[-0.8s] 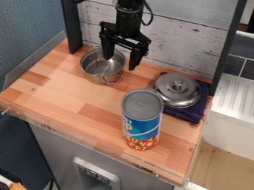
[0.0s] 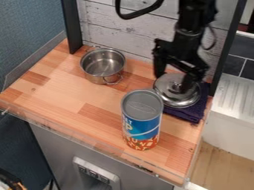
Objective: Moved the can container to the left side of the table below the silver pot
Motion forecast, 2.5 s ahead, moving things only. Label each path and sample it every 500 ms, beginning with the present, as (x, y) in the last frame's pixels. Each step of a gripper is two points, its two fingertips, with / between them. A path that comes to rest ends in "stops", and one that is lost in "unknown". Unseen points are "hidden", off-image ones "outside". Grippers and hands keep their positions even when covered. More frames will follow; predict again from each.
alphabet soup can: (142, 119) (142, 119) (142, 119) (107, 111) (81, 105) (65, 101)
black robot gripper: (158, 78)/(183, 93) (191, 109)/(223, 135) (176, 123)/(207, 148) (135, 109)/(164, 127) (105, 97)/(133, 109) (92, 87)/(121, 95)

